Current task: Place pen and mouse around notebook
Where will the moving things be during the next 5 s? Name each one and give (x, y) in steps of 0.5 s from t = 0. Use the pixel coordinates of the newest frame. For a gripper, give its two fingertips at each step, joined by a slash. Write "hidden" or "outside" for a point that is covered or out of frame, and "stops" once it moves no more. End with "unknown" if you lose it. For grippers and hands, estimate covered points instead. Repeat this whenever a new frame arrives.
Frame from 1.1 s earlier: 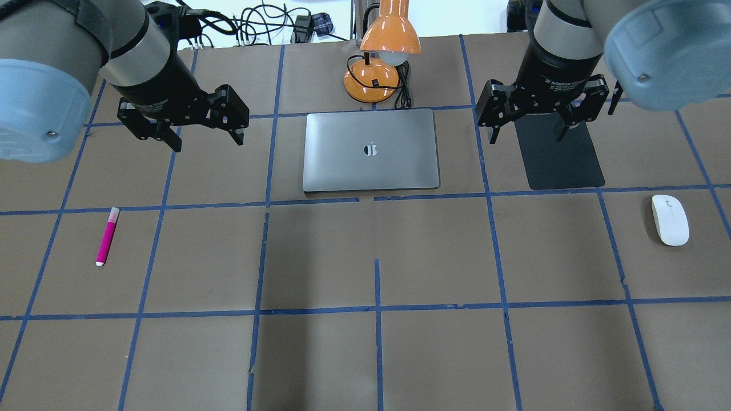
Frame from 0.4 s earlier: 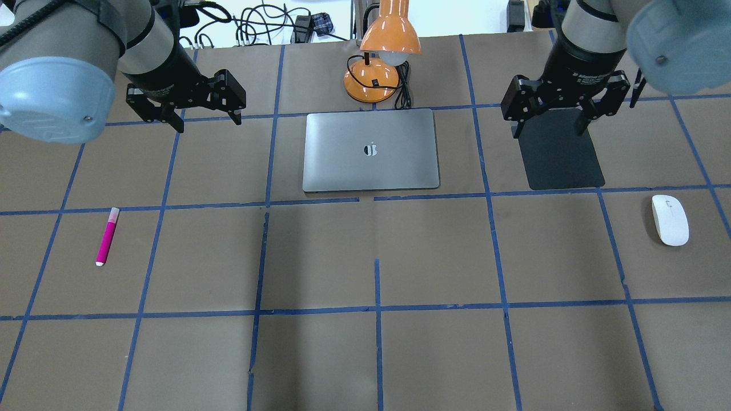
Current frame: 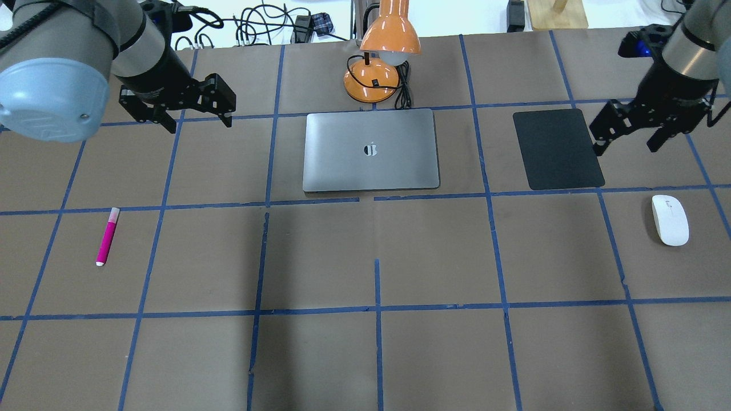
pink pen: (107, 236) (107, 236) (107, 236) (107, 236) (109, 236) (124, 233) (144, 228) (215, 222) (307, 217) (355, 247) (377, 256)
white computer mouse: (670, 219) (670, 219) (670, 219) (670, 219) (670, 219) (659, 206) (642, 188) (607, 170) (564, 152) stops
robot's left gripper: (174, 130)/(225, 124) (80, 172)/(124, 173) (71, 218)/(109, 222) (96, 237)/(128, 241) (100, 238)/(126, 241) (110, 239)/(117, 239) (129, 234)/(136, 231) (222, 218)/(228, 212) (306, 221)/(310, 214) (355, 254)/(357, 246) (378, 264)/(379, 256)
robot's right gripper: (598, 152)/(648, 149) (649, 183)/(691, 175) (658, 199)/(698, 192) (651, 206)/(690, 201) (647, 212)/(685, 207) (653, 212)/(678, 208) (642, 186)/(669, 182) (564, 140)/(590, 140) (550, 140)/(574, 141) (545, 141)/(573, 143) (541, 126)/(579, 127)

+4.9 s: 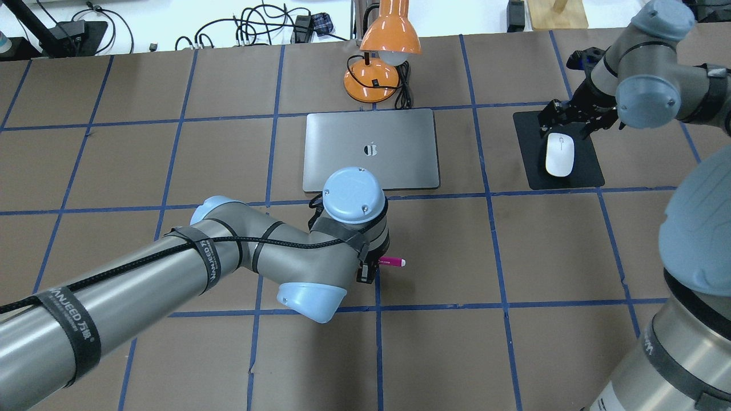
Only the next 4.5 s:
pink pen: (375, 259) (384, 249) stops
robot's left gripper: (374, 264)/(375, 256) (383, 257)/(384, 250) (377, 256)/(386, 227) (324, 224)/(364, 197) (241, 192)/(298, 182) (164, 166)/(225, 165) (147, 148)/(209, 144) stops
robot's right gripper: (543, 134)/(579, 136) (529, 111)/(571, 110) (504, 115)/(551, 114) (485, 119)/(536, 117) (499, 130)/(561, 127) (505, 130)/(569, 128) stops

